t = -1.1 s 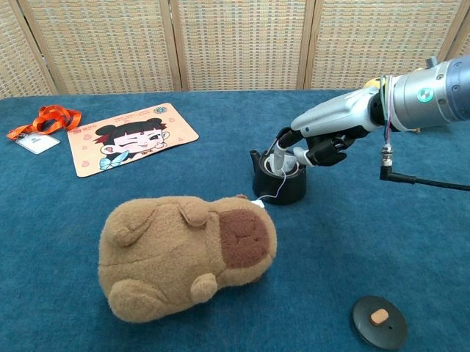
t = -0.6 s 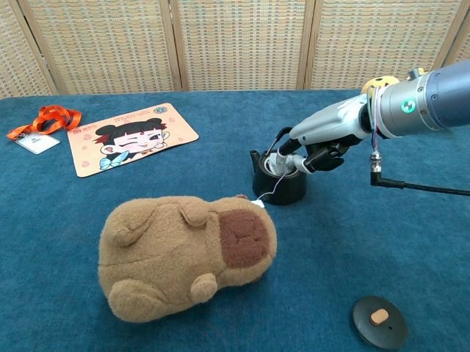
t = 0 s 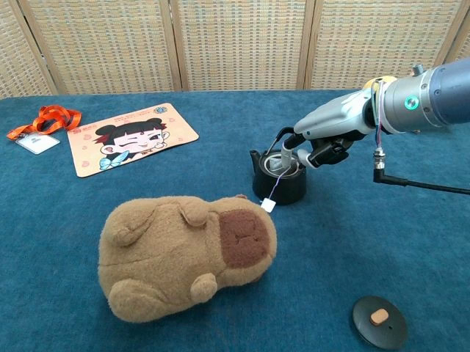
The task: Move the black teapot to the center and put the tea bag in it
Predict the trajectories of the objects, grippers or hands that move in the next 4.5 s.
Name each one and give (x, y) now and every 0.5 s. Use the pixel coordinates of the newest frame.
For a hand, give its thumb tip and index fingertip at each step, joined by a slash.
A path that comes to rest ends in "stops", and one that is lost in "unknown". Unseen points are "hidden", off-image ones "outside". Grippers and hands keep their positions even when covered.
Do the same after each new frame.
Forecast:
five-fingered robot hand: (300, 153)/(286, 168) (300, 142)/(285, 158) (299, 148)/(286, 168) (298, 156)/(285, 172) (299, 140)/(282, 155) (321, 104)/(298, 117) (370, 73)/(344, 78) (426, 67)/(406, 48) outside outside

